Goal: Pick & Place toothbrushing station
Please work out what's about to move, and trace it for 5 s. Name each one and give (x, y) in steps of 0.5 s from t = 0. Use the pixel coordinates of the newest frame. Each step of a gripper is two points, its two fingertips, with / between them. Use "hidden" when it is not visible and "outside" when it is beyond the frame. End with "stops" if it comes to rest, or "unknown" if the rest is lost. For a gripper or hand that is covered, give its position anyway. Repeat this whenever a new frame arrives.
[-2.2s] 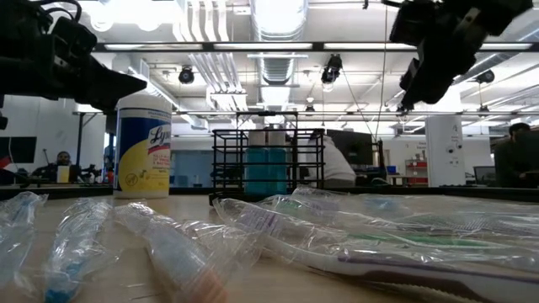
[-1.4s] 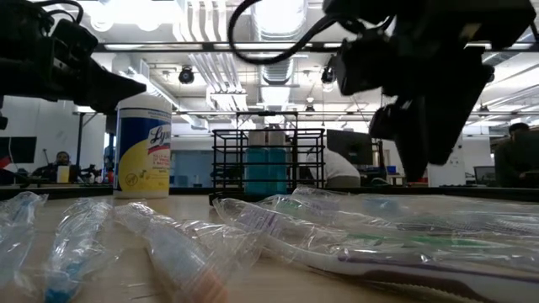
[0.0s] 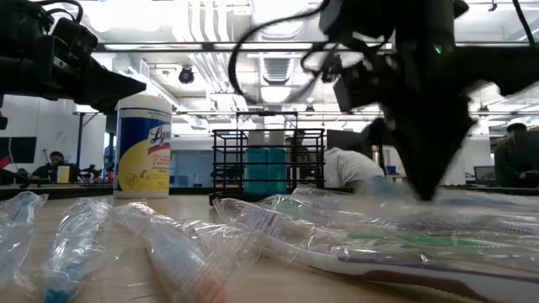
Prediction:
wrapped blue and white toothbrush: (438, 197) (335, 46) (286, 31) (255, 25) (250, 31) (249, 29) (237, 16) (217, 42) (221, 69) (234, 108) (238, 131)
robot's left gripper: (142, 88)/(141, 88) (146, 66)/(145, 65) (175, 20)/(167, 9) (227, 29)/(220, 16) (246, 5)/outside (247, 5)/(246, 4) (239, 2)/(238, 0) (217, 31)/(216, 30) (225, 59)/(225, 58) (242, 100)/(241, 99) (245, 122)/(245, 122)
robot's right gripper: (416, 199)/(415, 199) (307, 9)/(307, 10) (273, 0)/(273, 1) outside outside outside outside outside (379, 4)/(379, 5) (394, 26)/(394, 26) (392, 24)/(392, 24)

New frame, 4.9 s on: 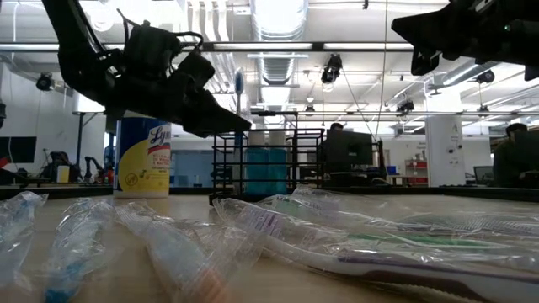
wrapped blue and white toothbrush: (238, 131) (238, 131) (232, 103) (228, 124) (226, 136) stops
robot's left gripper: (246, 120)/(246, 120) (245, 119)/(243, 116) (228, 73)/(225, 64) (225, 84)/(223, 78) (206, 34)/(202, 26) (134, 25)/(134, 24) (131, 63)/(131, 63) (135, 82)/(135, 82) stops
robot's right gripper: (392, 23)/(392, 24) (392, 25)/(391, 26) (391, 30)/(391, 30) (391, 22)/(390, 22) (390, 23)/(390, 24) (389, 33)/(388, 33) (393, 33)/(392, 33) (391, 34)/(391, 35) (421, 64)/(421, 64) (432, 139)/(416, 150) (452, 174)/(424, 186)

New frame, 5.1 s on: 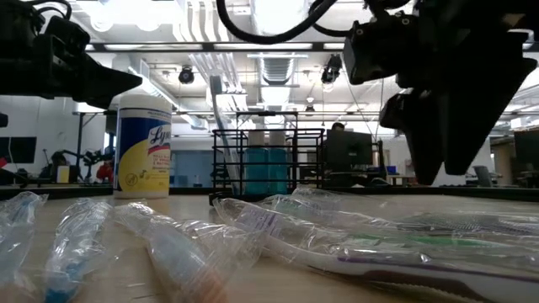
wrapped green and white toothbrush: (467, 215) (467, 215) (467, 215) (448, 185) (409, 96) (395, 11) (418, 17) (416, 31) (385, 12) (322, 14) (298, 21)
robot's left gripper: (136, 82)/(135, 81) (136, 82)/(135, 81) (136, 82)/(135, 81) (136, 81)/(135, 81) (136, 80)/(135, 79) (136, 80)/(135, 79) (136, 80)/(136, 79) (136, 64)/(135, 64) (166, 28)/(165, 25) (233, 11)/(234, 1) (256, 3)/outside
robot's right gripper: (458, 179)/(429, 189) (460, 199)/(434, 202) (472, 239)/(445, 232) (446, 226)/(444, 226) (357, 43)/(356, 44) outside (413, 10)/(412, 12) (414, 35)/(413, 36) (382, 5)/(381, 6) (317, 23)/(317, 24) (293, 27)/(294, 27)

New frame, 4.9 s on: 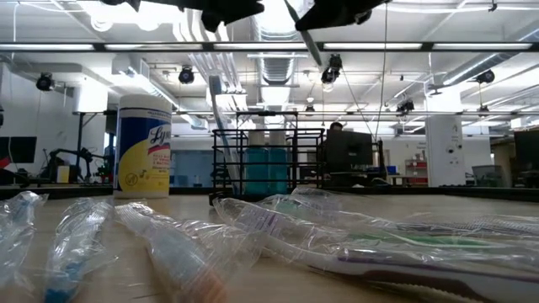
wrapped blue and white toothbrush: (224, 135) (224, 135) (224, 135) (224, 135) (224, 135) (224, 135) (224, 135) (227, 140) (230, 145) stops
wrapped green and white toothbrush: (300, 22) (289, 17) (288, 13) (288, 13) (287, 13) (275, 8) (286, 51) (295, 80) (303, 110) (304, 129) (298, 132)
robot's left gripper: (253, 3)/outside outside (262, 3)/outside outside outside outside (277, 27)/(277, 26) (301, 82)/(301, 82) (306, 104)/(306, 104) (305, 104)/(306, 102) (298, 68)/(300, 63)
robot's right gripper: (297, 28)/(298, 28) (289, 25)/(290, 25) (288, 21)/(289, 20) (288, 21)/(289, 21) (287, 18)/(290, 18) outside outside (397, 11)/(397, 11) stops

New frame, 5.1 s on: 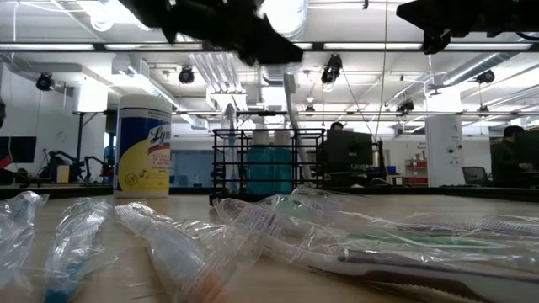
wrapped blue and white toothbrush: (12, 237) (12, 237) (12, 237) (12, 237) (12, 237) (12, 237) (22, 230) (38, 218) (54, 207) hidden hidden
wrapped teal and white toothbrush: (76, 248) (76, 248) (76, 248) (76, 248) (76, 248) (76, 248) (87, 246) (105, 242) (124, 239) (131, 237) (130, 237)
wrapped orange and white toothbrush: (179, 254) (179, 254) (179, 254) (179, 254) (179, 254) (179, 254) (189, 251) (207, 247) (225, 242) (232, 241) (232, 241)
robot's left gripper: (288, 49)/(289, 45) outside (147, 5)/(147, 5) (123, 31)/(122, 30) (89, 58)/(81, 54) (68, 131)/outside (50, 202)/outside (53, 231)/outside (54, 224)/(49, 225) (106, 66)/(105, 66) outside
robot's right gripper: (397, 10)/(397, 10) (397, 10)/(397, 10) (397, 10)/(397, 10) (397, 11)/(397, 11) (397, 12)/(396, 12) (397, 12)/(397, 12) (397, 12)/(397, 12) (397, 12)/(397, 12) (397, 12)/(397, 12) (392, 15)/(392, 15) outside

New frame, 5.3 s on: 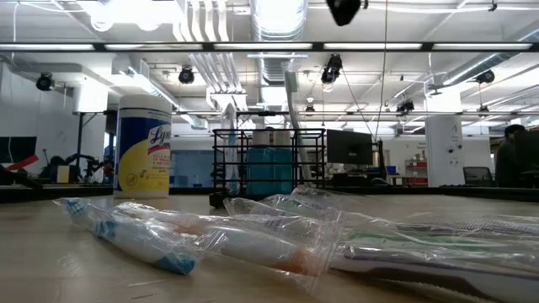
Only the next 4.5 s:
wrapped blue and white toothbrush: hidden hidden hidden (271, 7) (283, 4) (312, 5) (332, 17) (329, 37) (310, 64) (306, 101)
robot's left gripper: outside outside outside outside outside outside outside (127, 1)/(126, 0) stops
robot's right gripper: outside outside outside outside outside outside outside (327, 17)/(327, 18) (301, 58)/(301, 58) (297, 96)/(297, 96)

